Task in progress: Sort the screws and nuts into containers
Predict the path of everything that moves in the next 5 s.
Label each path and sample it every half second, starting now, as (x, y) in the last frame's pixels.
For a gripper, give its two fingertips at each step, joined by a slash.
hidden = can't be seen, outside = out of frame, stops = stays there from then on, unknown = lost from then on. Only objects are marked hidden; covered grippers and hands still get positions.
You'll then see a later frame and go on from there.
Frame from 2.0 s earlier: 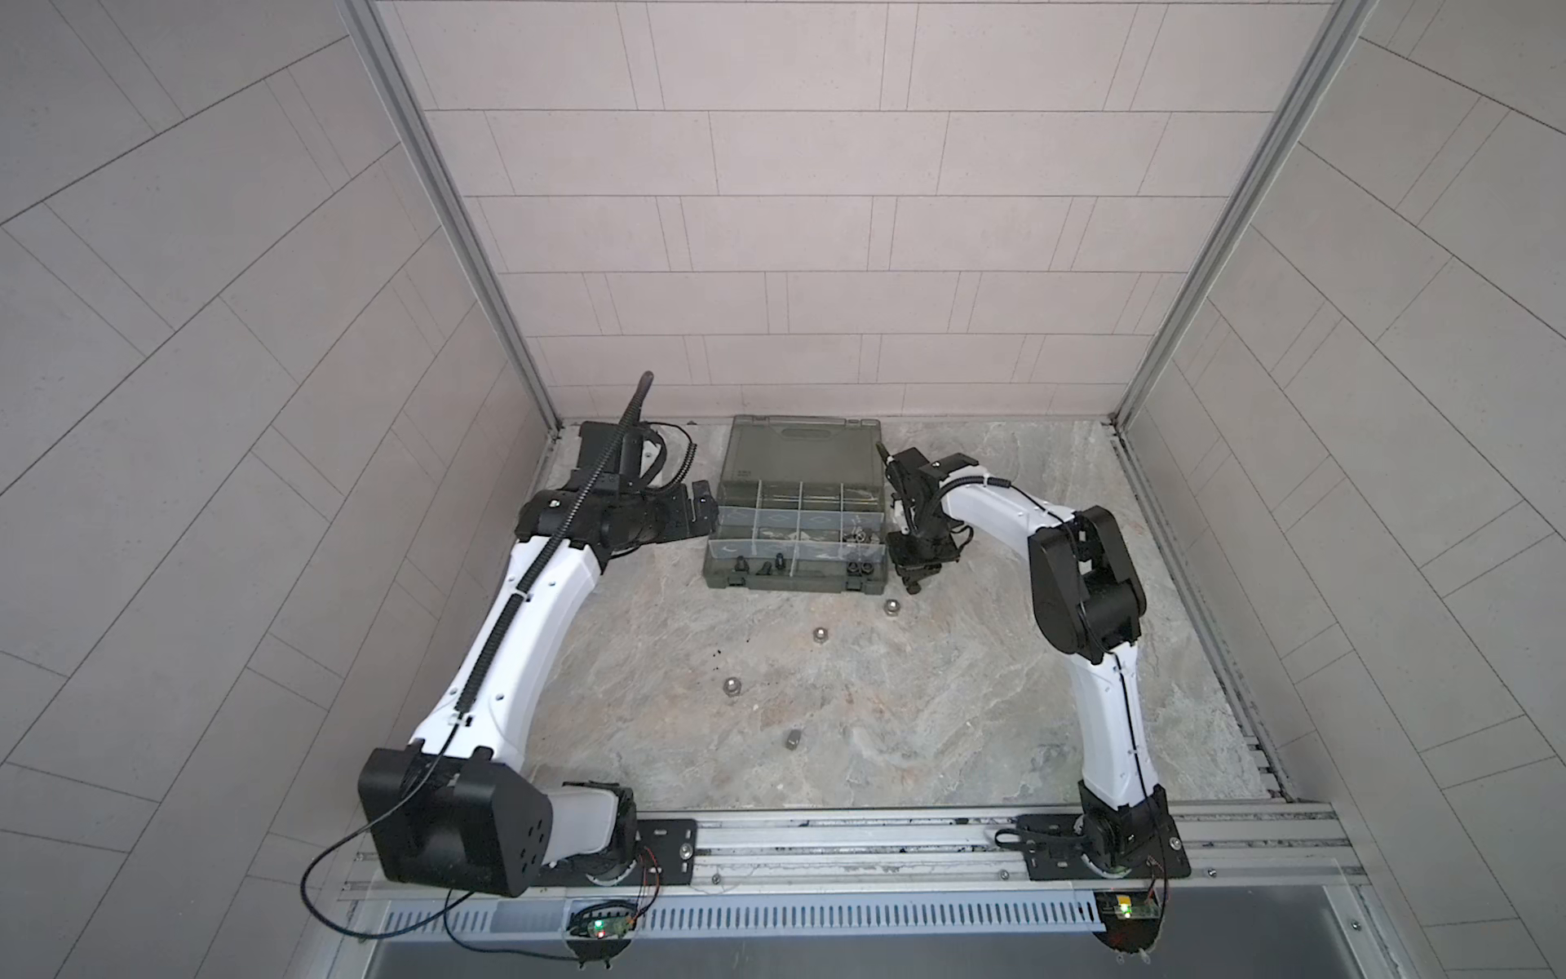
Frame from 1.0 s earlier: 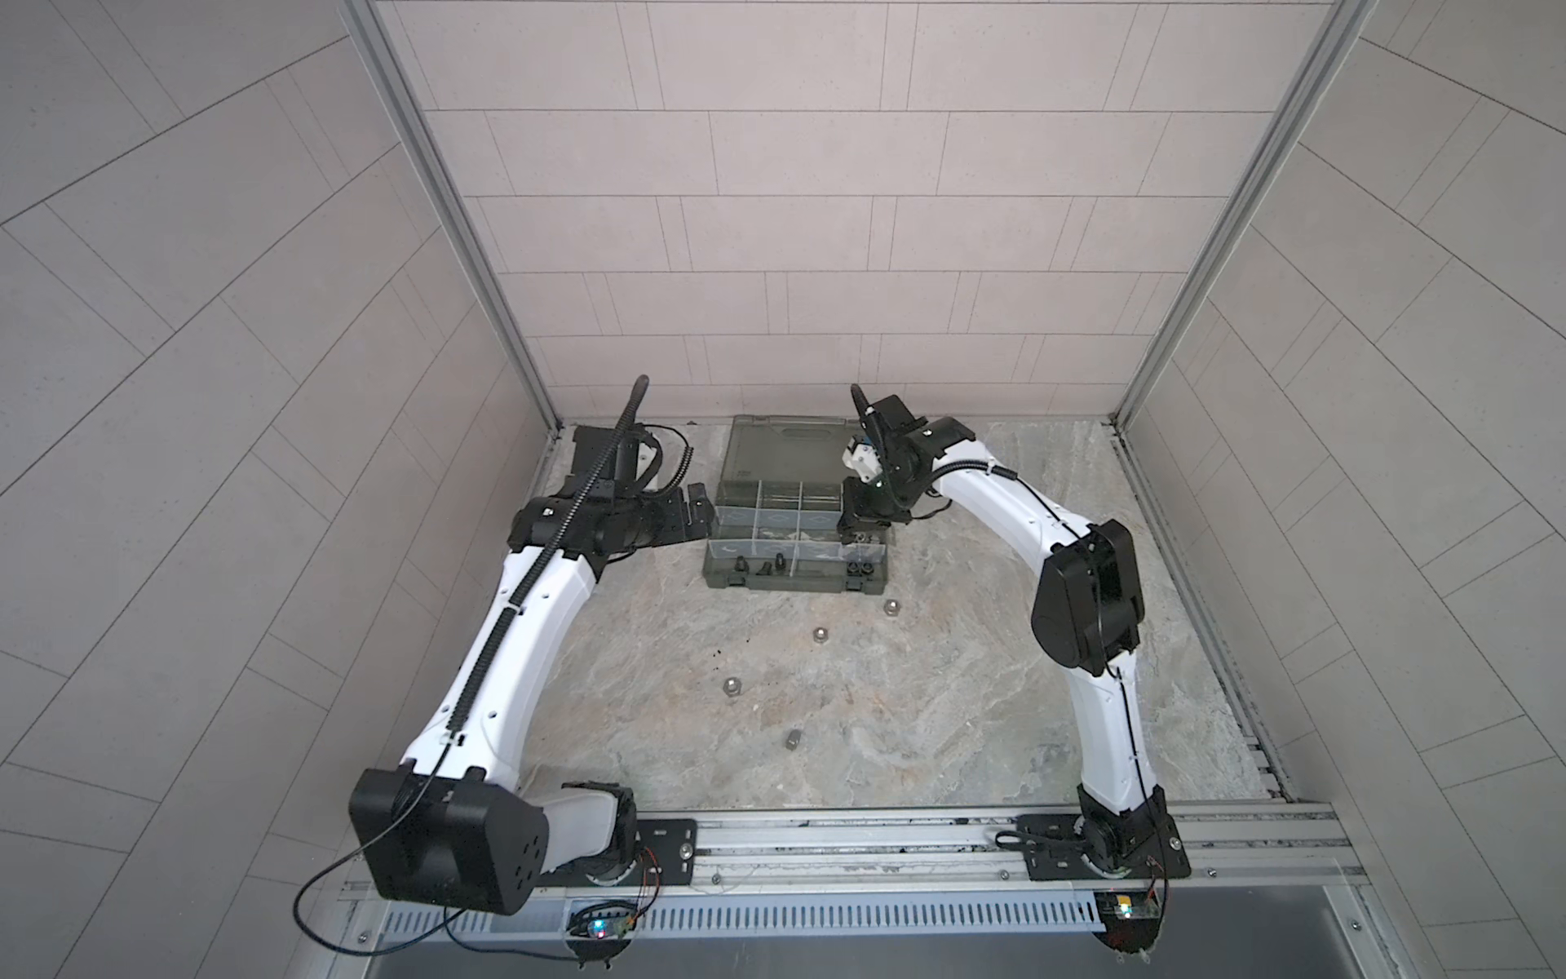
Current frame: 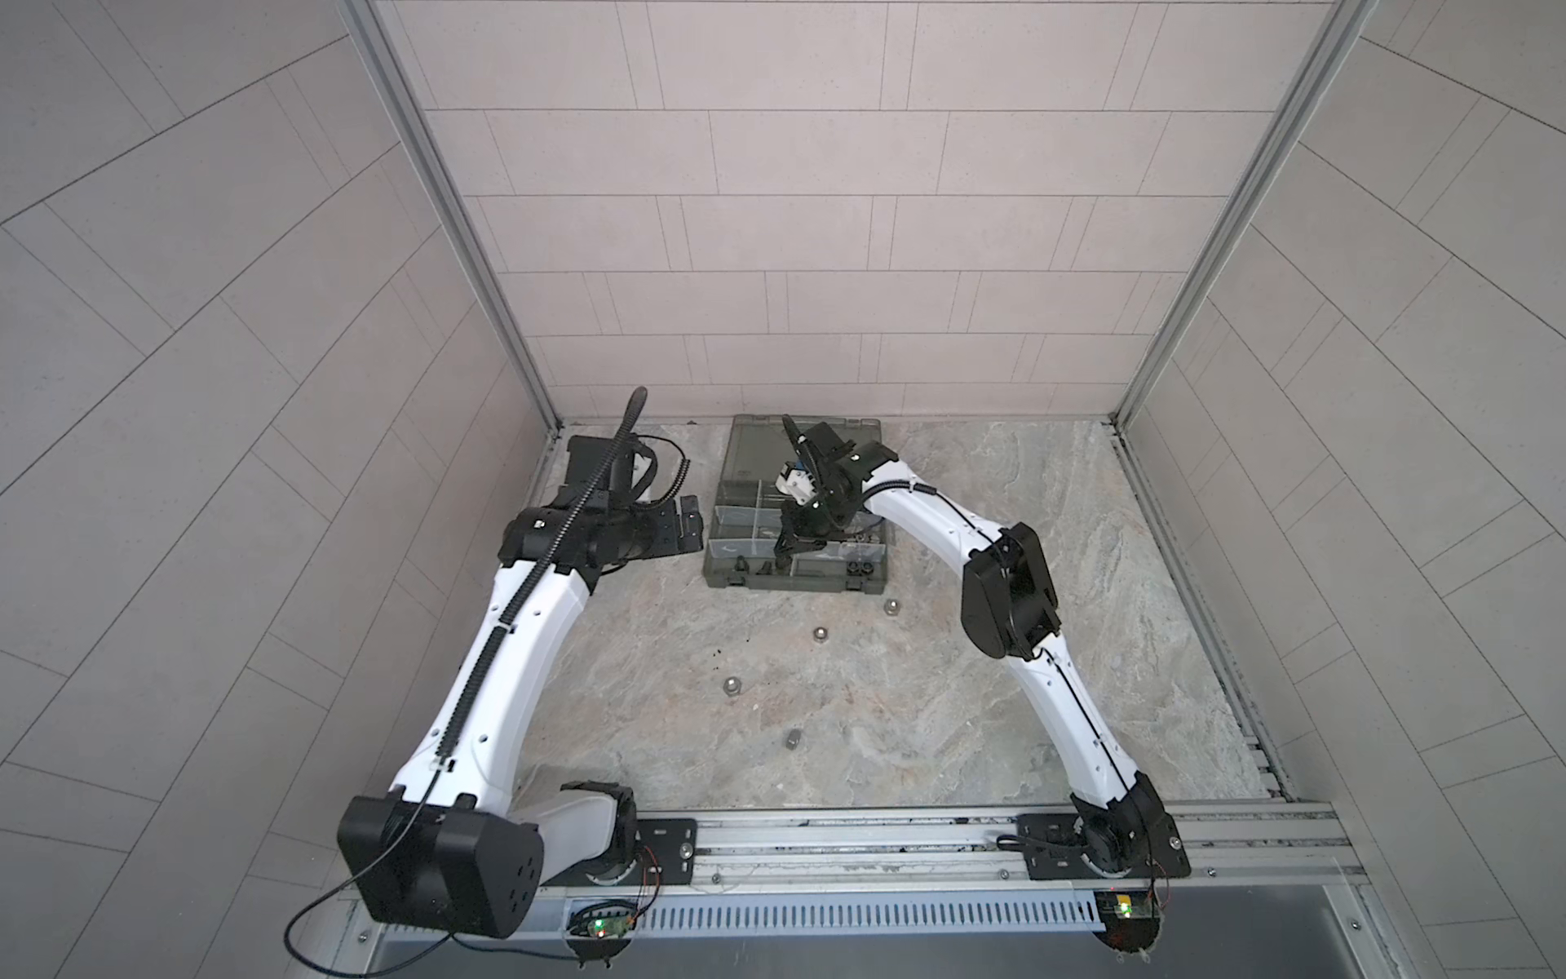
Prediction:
left gripper: (695, 499)/(700, 546) (702, 529)/(707, 574) (721, 568)/(725, 609) (747, 625)/(735, 656) (750, 681)/(710, 690) (748, 682)/(711, 688) (742, 684)/(717, 688) (739, 685)/(722, 688) (743, 662)/(726, 667) (754, 574)/(737, 576) (745, 516)/(728, 518)
right gripper: (776, 551)/(790, 556) (807, 525)/(811, 546) (849, 522)/(848, 554) (900, 558)/(899, 589) (926, 556)/(923, 585) (929, 556)/(926, 585) (931, 556)/(929, 585) (934, 554)/(932, 583) (937, 547)/(934, 574) (946, 533)/(941, 562) (958, 514)/(953, 541)

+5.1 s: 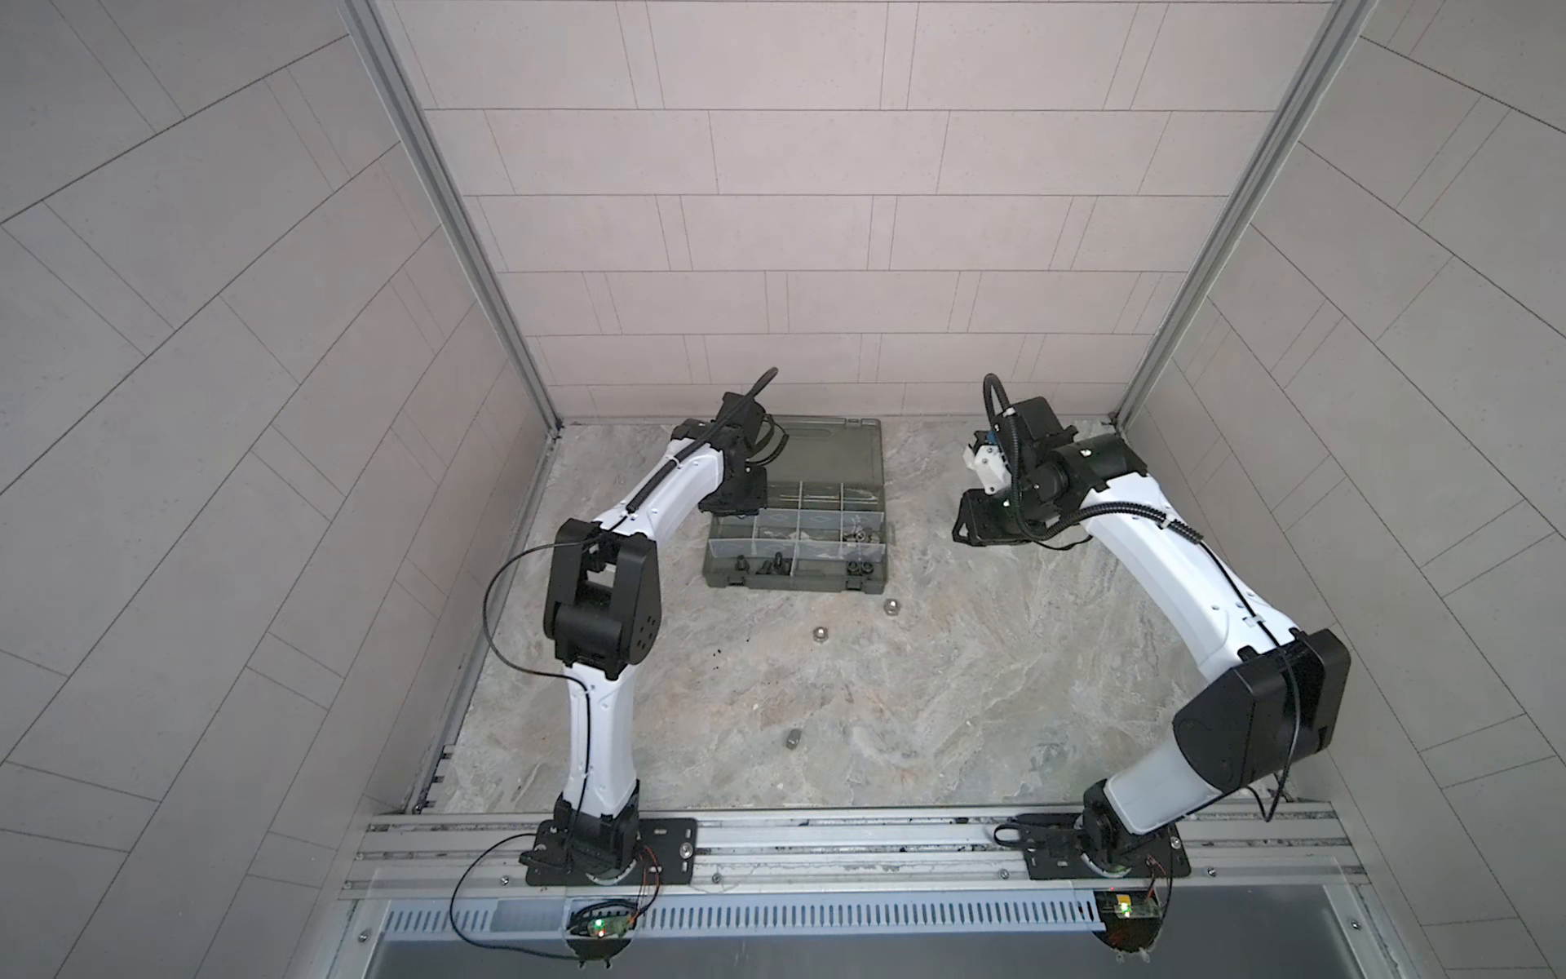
left gripper: (744, 509)/(727, 512) (741, 516)/(719, 518) (750, 497)/(724, 510) (741, 447)/(740, 487) (732, 471)/(731, 517) (738, 532)/(732, 571) (772, 595)/(762, 626) (814, 607)/(802, 635) (828, 615)/(812, 637) stops
right gripper: (959, 512)/(954, 538) (963, 498)/(955, 525) (959, 494)/(951, 521) (962, 498)/(952, 524) (970, 507)/(958, 532) (972, 523)/(960, 548) (967, 542)/(957, 568) (983, 557)/(971, 582) (990, 561)/(979, 586) (988, 567)/(979, 594) (989, 575)/(979, 602)

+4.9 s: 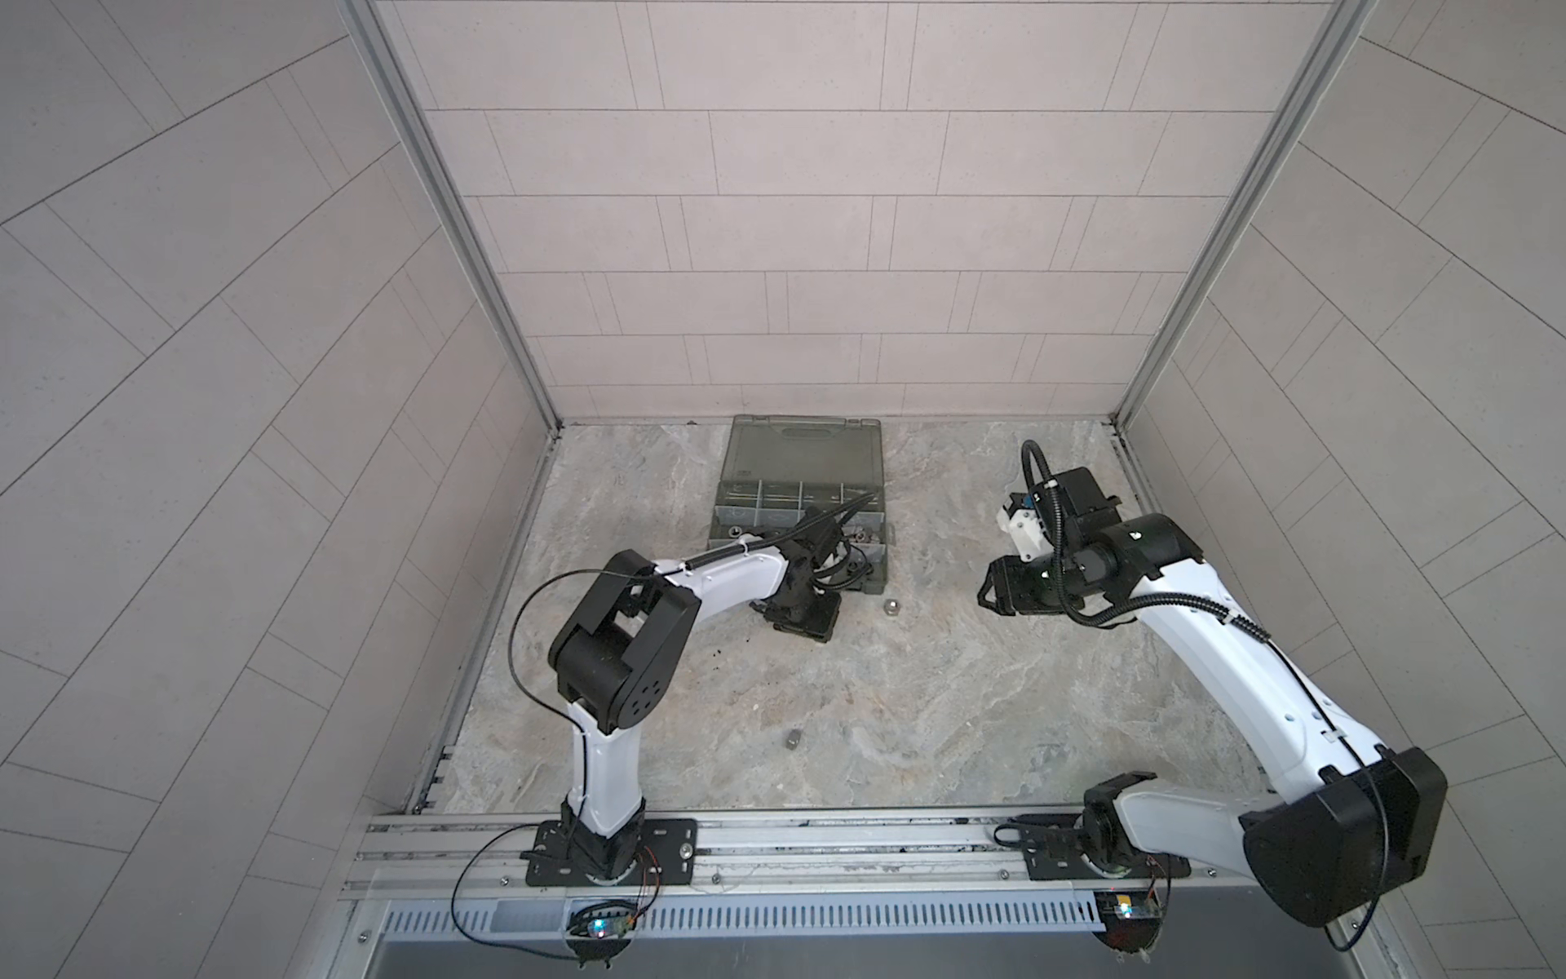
left gripper: (832, 622)/(815, 639) (832, 623)/(815, 637) (830, 626)/(815, 635) (826, 629)/(811, 634) (823, 619)/(808, 624) (808, 580)/(794, 583) (756, 529)/(741, 532) (744, 517)/(724, 520) (744, 515)/(717, 517) (754, 520)/(720, 525) (777, 540)/(757, 563)
right gripper: (988, 575)/(979, 602) (990, 575)/(980, 602) (993, 575)/(983, 602) (993, 575)/(984, 602) (991, 569)/(982, 596) (975, 546)/(966, 573) (919, 517)/(909, 544) (889, 503)/(880, 530) (869, 492)/(862, 520) (870, 503)/(864, 533) (892, 537)/(890, 568)

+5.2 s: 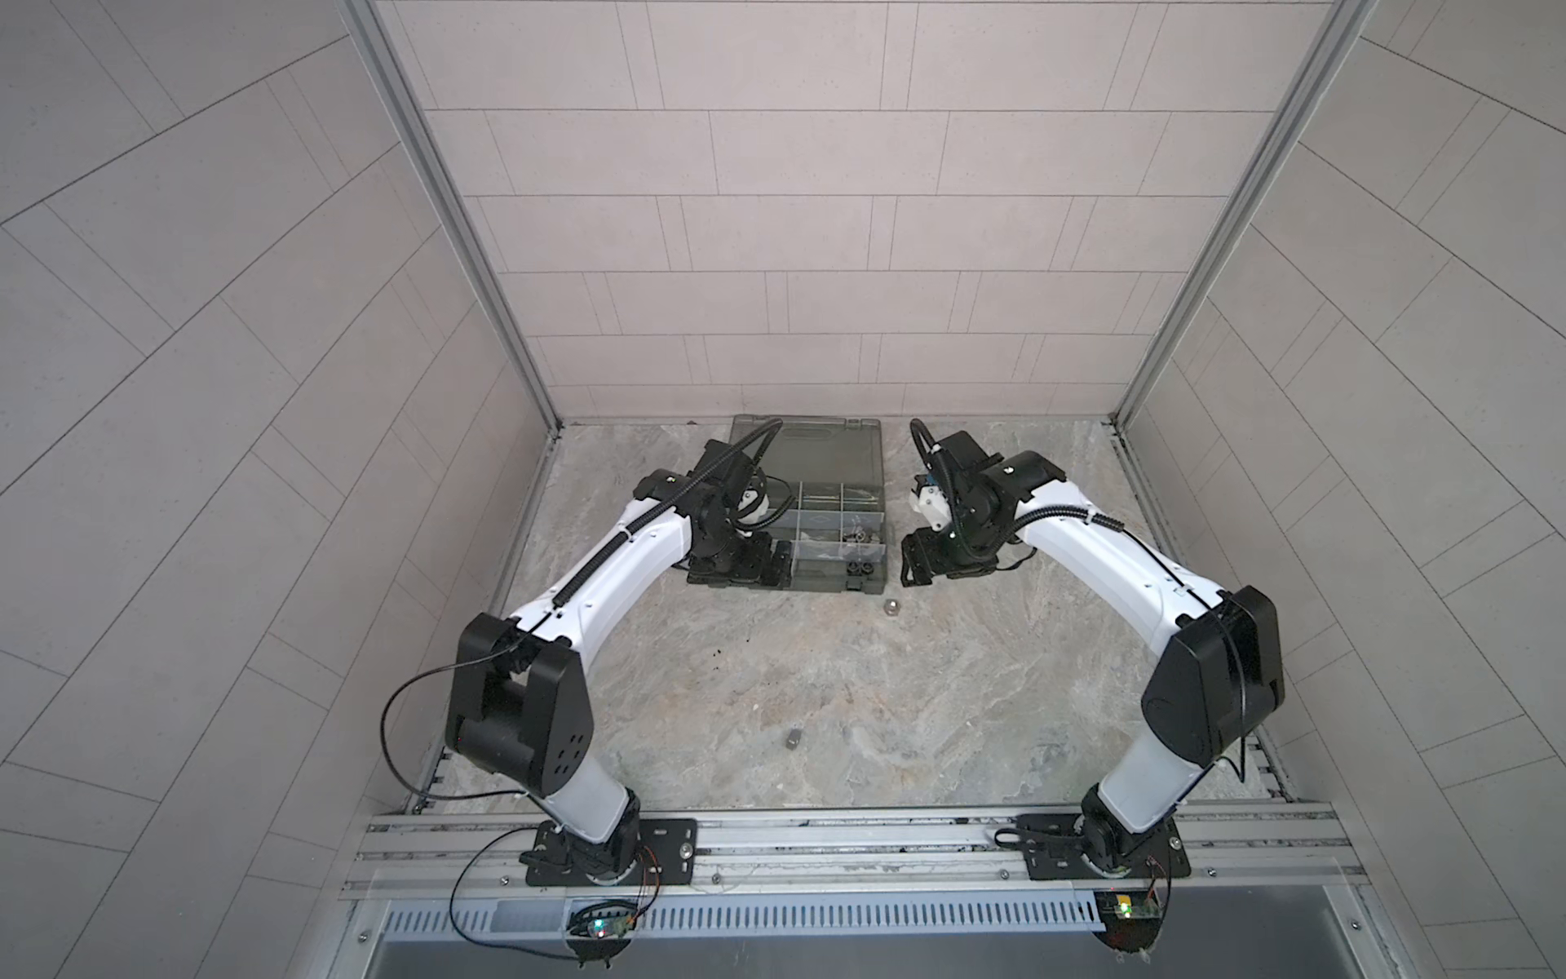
left gripper: (788, 551)/(778, 585) (794, 639)/(781, 675) (801, 704)/(786, 739) (806, 726)/(789, 756) (806, 732)/(787, 756) (801, 734)/(786, 748) (810, 724)/(795, 736) (787, 642)/(772, 649) (753, 547)/(738, 549) (741, 515)/(727, 518) (741, 521)/(727, 524)
right gripper: (903, 553)/(903, 585) (941, 578)/(938, 609) (977, 605)/(970, 635) (998, 627)/(987, 654) (1002, 633)/(990, 660) (1005, 638)/(995, 665) (1004, 634)/(994, 661) (1001, 616)/(990, 643) (999, 590)/(988, 617) (1001, 567)/(991, 594) (1001, 553)/(991, 580)

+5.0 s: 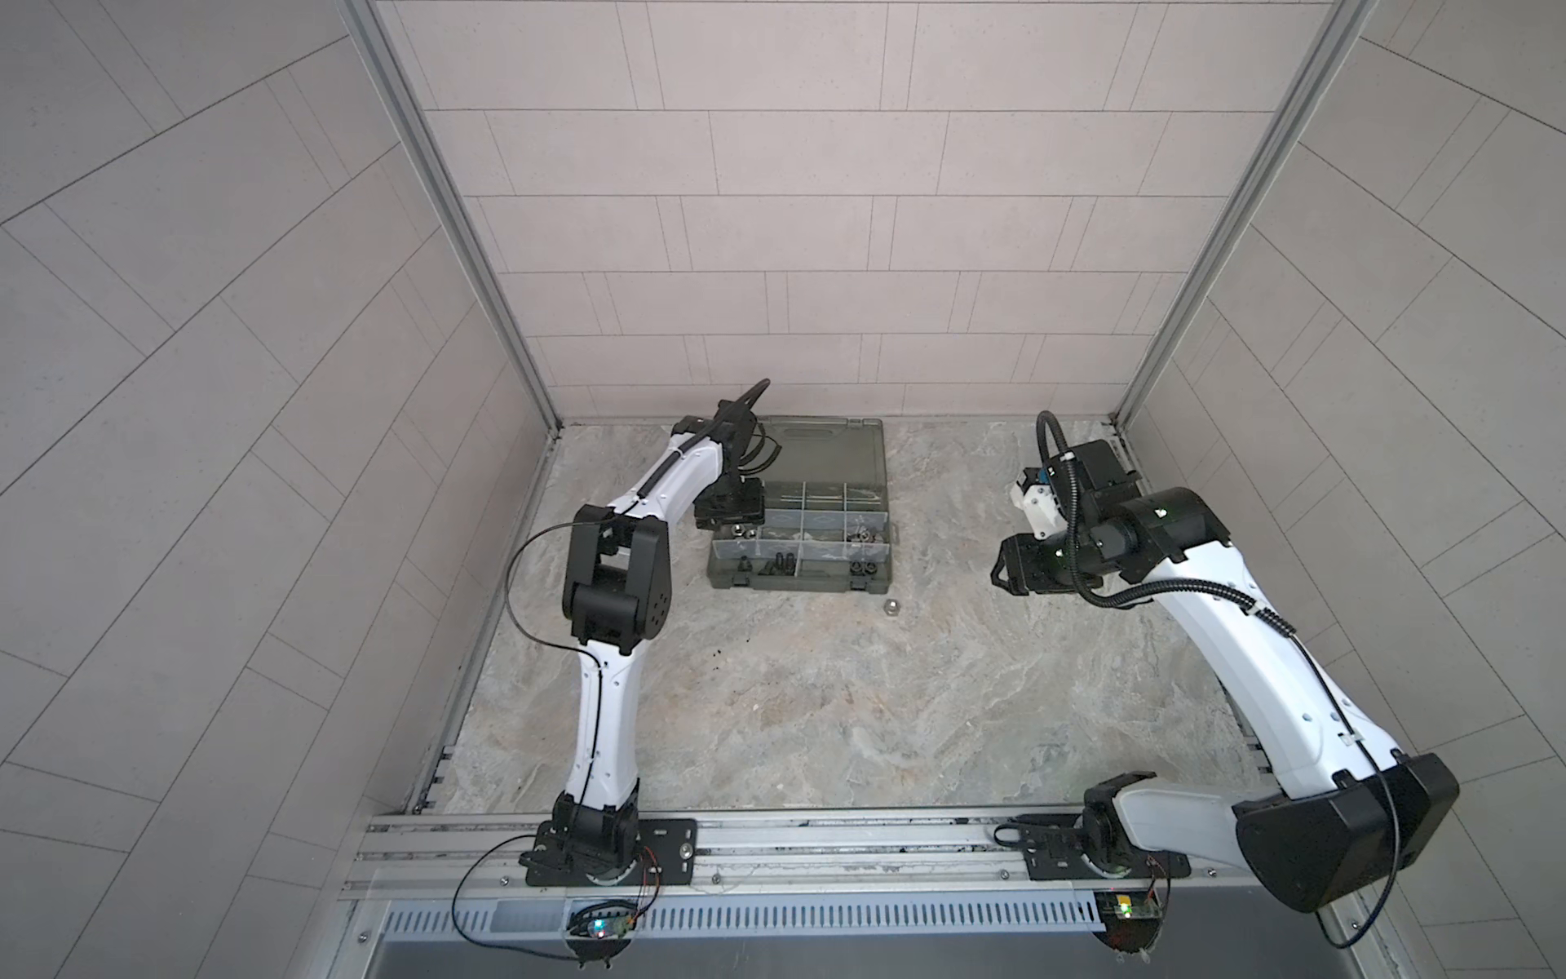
left gripper: (741, 521)/(727, 524) (766, 496)/(731, 513) (770, 480)/(757, 516) (791, 497)/(779, 537) (837, 533)/(821, 568) (883, 570)/(868, 601) (903, 590)/(887, 617) stops
right gripper: (1001, 553)/(991, 580) (998, 554)/(988, 581) (1000, 559)/(988, 584) (1009, 567)/(997, 591) (1027, 585)/(1014, 610) (1050, 618)/(1037, 643) (1068, 643)/(1055, 668) stops

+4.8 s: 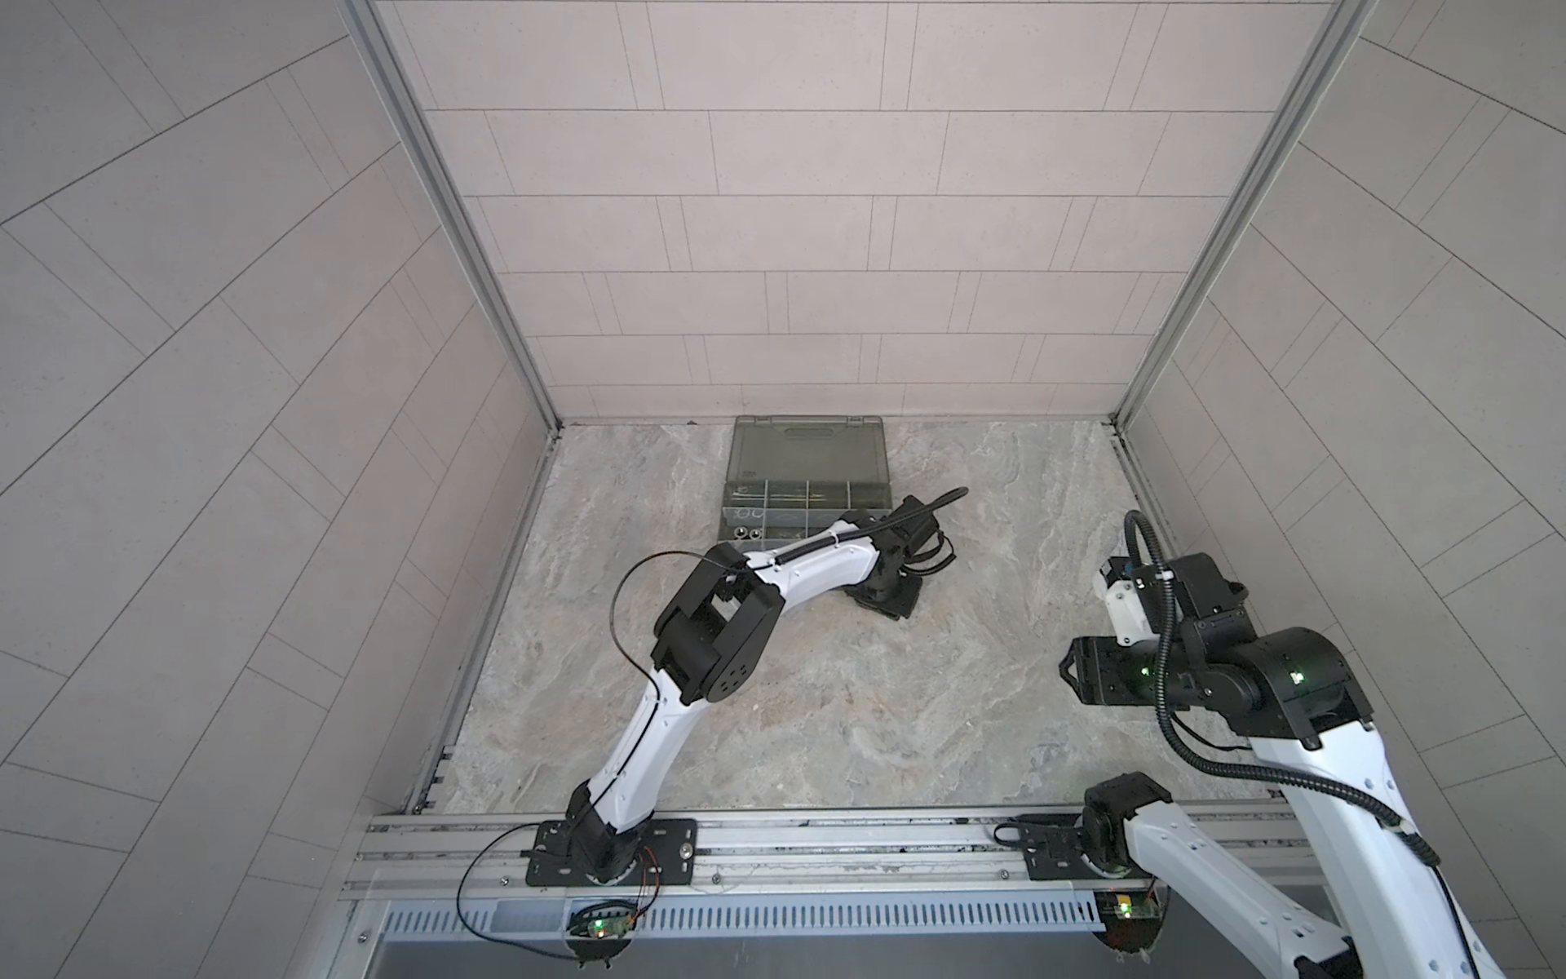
left gripper: (900, 605)/(886, 612) (900, 599)/(886, 607) (884, 559)/(869, 564) (784, 526)/(770, 529) (745, 521)/(731, 522) (741, 525)/(725, 525) (747, 526)/(720, 528) (694, 483)/(696, 517) (675, 505)/(685, 547) (701, 514)/(709, 554) (725, 523)/(728, 560)
right gripper: (1074, 646)/(1060, 673) (1069, 639)/(1056, 666) (1047, 609)/(1033, 636) (1003, 555)/(990, 582) (911, 514)/(901, 543) (848, 489)/(840, 518) (839, 490)/(831, 520) (906, 496)/(902, 525) (923, 520)/(920, 549) (899, 525)/(897, 556) (883, 523)/(881, 554)

